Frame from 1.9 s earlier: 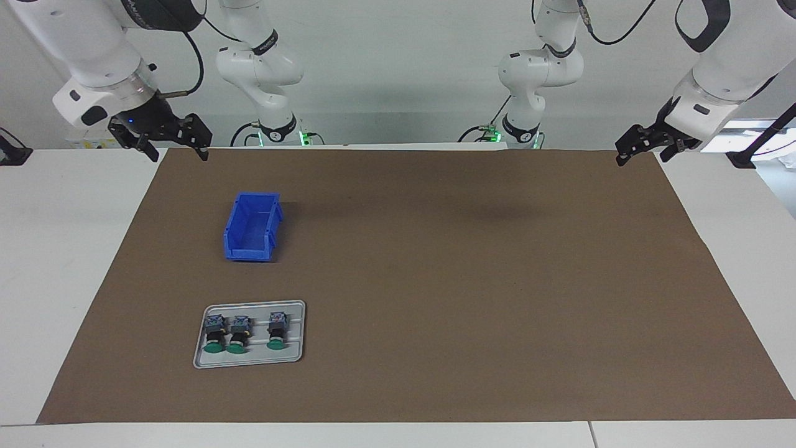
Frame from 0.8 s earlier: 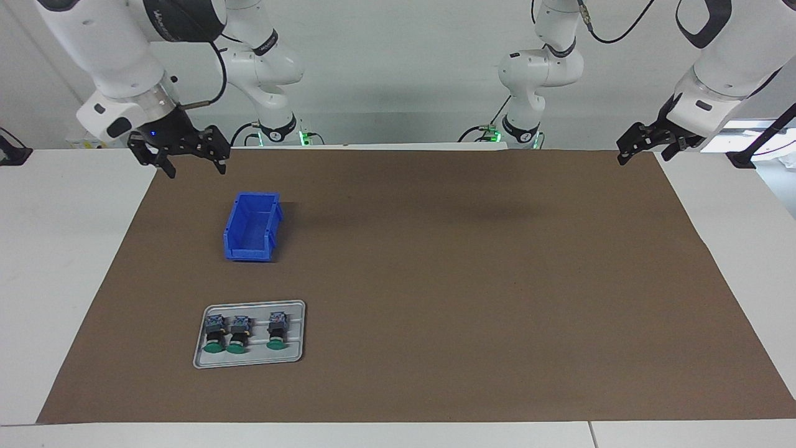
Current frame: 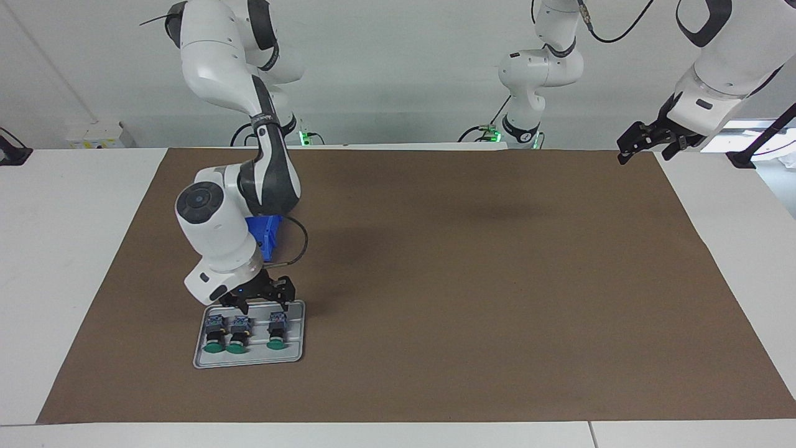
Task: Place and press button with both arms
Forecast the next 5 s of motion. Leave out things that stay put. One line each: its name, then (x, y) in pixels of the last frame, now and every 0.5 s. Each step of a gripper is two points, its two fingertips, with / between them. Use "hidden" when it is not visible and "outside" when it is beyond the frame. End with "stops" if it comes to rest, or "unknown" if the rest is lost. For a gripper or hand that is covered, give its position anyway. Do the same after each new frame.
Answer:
green-capped push button: (277, 330) (277, 330) (279, 328) (290, 313) (331, 263) (365, 239) (390, 243) (405, 246) stops
robot's left gripper: (624, 160)/(666, 155) (624, 159)/(666, 155) (625, 159)/(666, 154) (622, 159)/(664, 155) (622, 159)/(664, 155) (622, 159)/(664, 155) (623, 159)/(664, 155) (623, 159)/(665, 155) (623, 160)/(663, 154) (619, 160)/(657, 151) (601, 162)/(637, 149)
robot's right gripper: (246, 311)/(284, 307) (262, 328)/(294, 325) (271, 329)/(288, 326) (266, 312)/(283, 310) (297, 244)/(313, 247) (373, 222)/(384, 231) (403, 234)/(406, 246) (412, 240)/(412, 252) (412, 227)/(412, 256) (328, 198)/(337, 231) (220, 158)/(246, 184)

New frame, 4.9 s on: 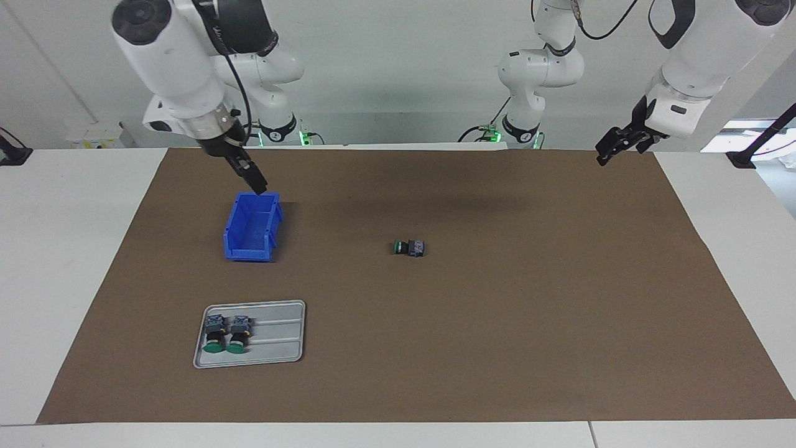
robot's left gripper: (603, 161)/(640, 149) (571, 169)/(602, 151) (524, 186)/(549, 164) (471, 211)/(488, 185) (431, 227)/(443, 199) (414, 245)/(422, 217) (403, 259)/(407, 231) (404, 263)/(406, 238) (403, 261)/(405, 242) (403, 257)/(404, 247) (405, 259)/(407, 249)
robot's right gripper: (233, 162)/(257, 189) (170, 150)/(208, 159) (163, 161)/(207, 162) stops

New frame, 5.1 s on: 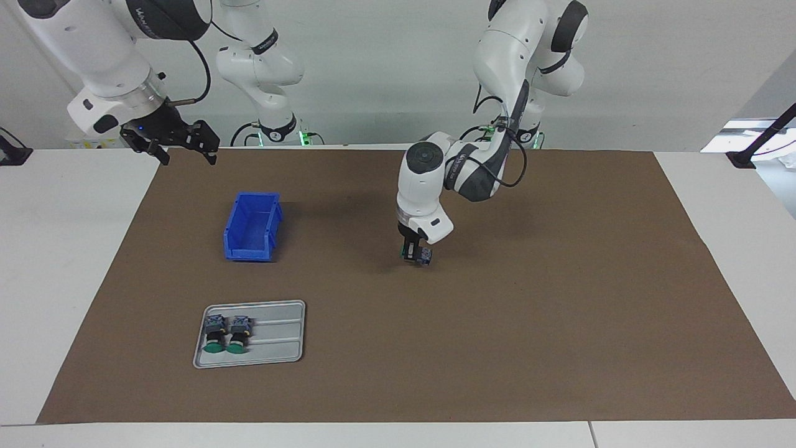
green-capped push button: (417, 254) (424, 248) (426, 247) (426, 249) (429, 245) (431, 239) (435, 240) stops
robot's left gripper: (410, 260)/(411, 250) (421, 253)/(422, 242) (412, 254)/(412, 243) (414, 253)/(413, 242) (425, 251)/(423, 241) (431, 244)/(429, 234) (436, 243)/(433, 233) (434, 244)/(431, 235) (436, 245)/(431, 232) (440, 249)/(432, 229) (450, 253)/(438, 228)

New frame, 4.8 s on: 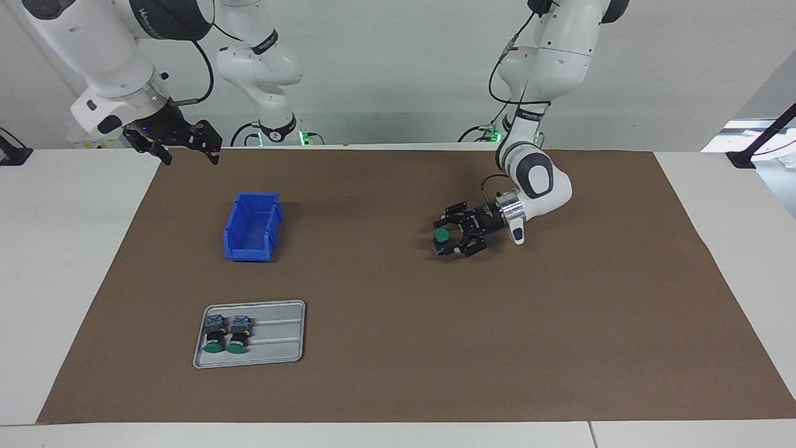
robot's left gripper: (446, 252)/(436, 228) (449, 250)/(437, 226) (450, 244)/(441, 223) (456, 239)/(453, 222) (458, 238)/(458, 222) (456, 234)/(460, 226) (465, 226)/(471, 220) (458, 231)/(462, 228) (450, 233)/(451, 232) (447, 234)/(448, 233) (443, 235)/(444, 234)

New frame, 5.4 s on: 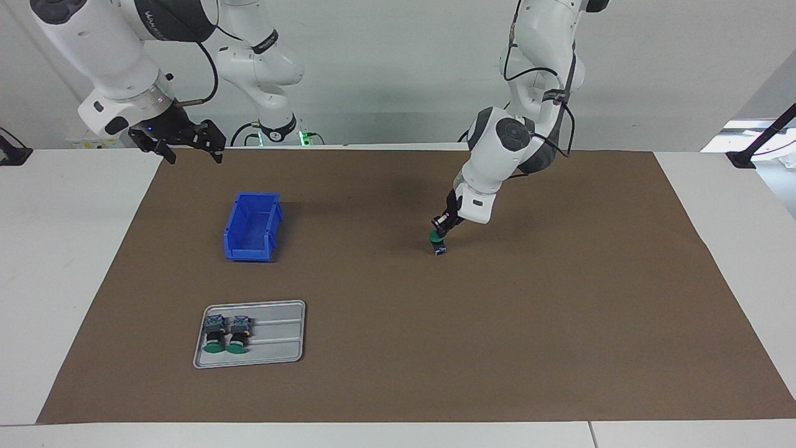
green-capped push button: (439, 243) (440, 241) (440, 241) (440, 241) (440, 241) (440, 241) (440, 241) (402, 242) (333, 244) (261, 232) (243, 229)
robot's left gripper: (440, 235)/(441, 234) (451, 232)/(455, 229) (490, 230)/(508, 217) (566, 223)/(593, 207) (606, 193)/(638, 180) (632, 160)/(666, 144) (635, 163)/(672, 151) (638, 164)/(675, 152) (624, 173)/(661, 163) (615, 172)/(653, 162) (613, 171)/(650, 162)
robot's right gripper: (175, 160)/(218, 159) (175, 160)/(218, 159) (193, 168)/(237, 164) (299, 192)/(342, 183) (406, 228)/(444, 220) (434, 255)/(467, 247) (426, 254)/(457, 248) (438, 247)/(449, 245) (361, 255)/(375, 254) (246, 233)/(261, 232) (237, 228)/(250, 228)

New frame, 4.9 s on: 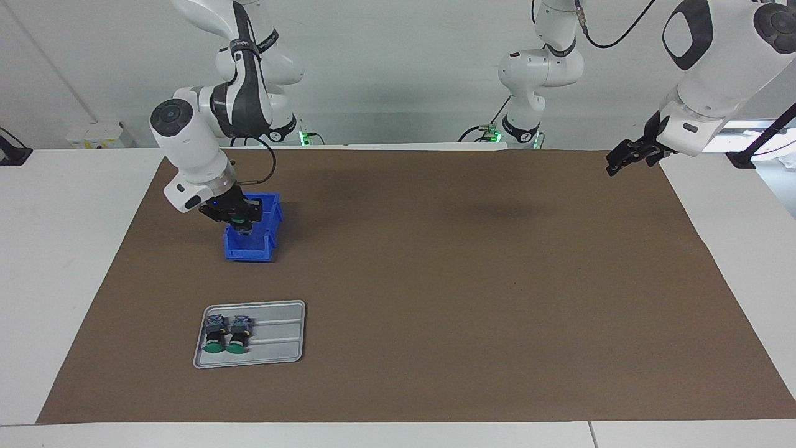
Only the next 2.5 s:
robot's right gripper: (238, 227)/(251, 227) (244, 232)/(256, 232) (240, 231)/(261, 231) (226, 221)/(260, 220) (187, 165)/(231, 163) (176, 162)/(222, 161)

